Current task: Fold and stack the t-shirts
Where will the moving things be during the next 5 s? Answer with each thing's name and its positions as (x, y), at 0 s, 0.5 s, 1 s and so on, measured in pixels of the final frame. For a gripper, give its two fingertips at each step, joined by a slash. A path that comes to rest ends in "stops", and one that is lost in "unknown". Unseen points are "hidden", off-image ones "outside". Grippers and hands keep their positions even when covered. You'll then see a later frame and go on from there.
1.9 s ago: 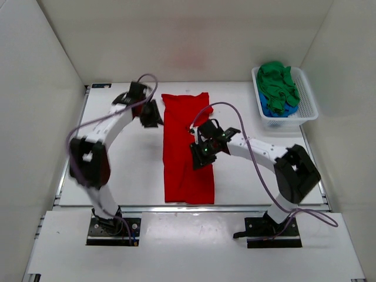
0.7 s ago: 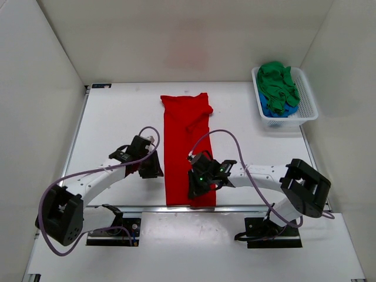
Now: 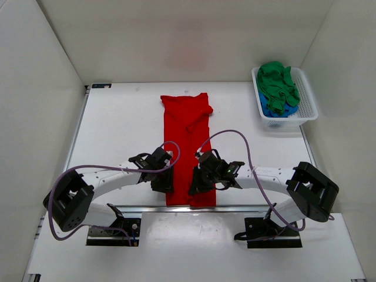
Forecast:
red t-shirt: (188, 149) (188, 151) (187, 152) (186, 152) (185, 150) (185, 138) (183, 131) (183, 131) (182, 131) stops
robot's left gripper: (168, 191)/(176, 191) (170, 195)/(170, 195) (167, 196)/(167, 196) (166, 197)/(166, 197) (164, 197)/(164, 197) (160, 163)/(160, 163) (159, 138)/(161, 137) (152, 125)/(156, 120) (155, 161)/(162, 156) (151, 162)/(162, 155) (148, 166)/(159, 159)
robot's right gripper: (189, 193)/(189, 193) (193, 192)/(193, 192) (198, 186)/(201, 185) (210, 202)/(216, 202) (209, 204)/(209, 204) (208, 170)/(208, 170) (203, 143)/(203, 143) (207, 129)/(211, 130) (201, 167)/(206, 169) (194, 161)/(199, 165) (191, 166)/(197, 170)

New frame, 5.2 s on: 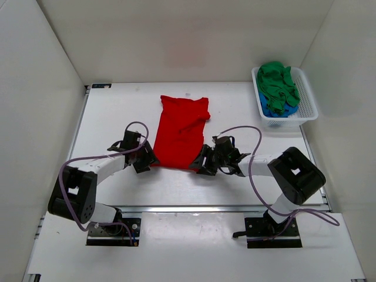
red t-shirt: (180, 133) (180, 133) (176, 140) (178, 152) (178, 143) (178, 134) (178, 134) (174, 131) (140, 115) (119, 106) (111, 102)
robot's left gripper: (150, 168)/(160, 161) (152, 165)/(159, 161) (154, 173)/(154, 173) (154, 190)/(154, 190) (153, 138)/(153, 138) (138, 115)/(146, 107) (149, 135)/(161, 130) (157, 126)/(157, 126) (117, 108)/(118, 108) (99, 103)/(100, 103) (85, 102)/(97, 94)
robot's right gripper: (190, 167)/(196, 171) (191, 167)/(197, 170) (197, 174)/(197, 174) (203, 190)/(203, 190) (199, 138)/(199, 138) (202, 113)/(206, 114) (214, 124)/(219, 124) (220, 123)/(222, 124) (222, 126)/(223, 126) (216, 142)/(216, 142) (214, 145)/(214, 145)

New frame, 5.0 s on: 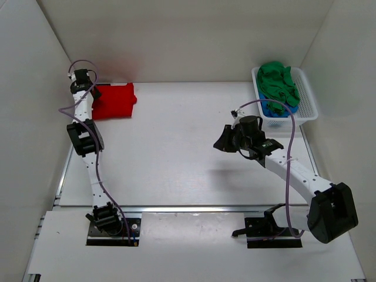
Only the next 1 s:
robot's left gripper: (87, 101)/(95, 96) (93, 93)/(109, 84) (123, 131)/(142, 127)
robot's right gripper: (214, 145)/(214, 145) (214, 149)/(215, 149) (230, 155)/(231, 155)

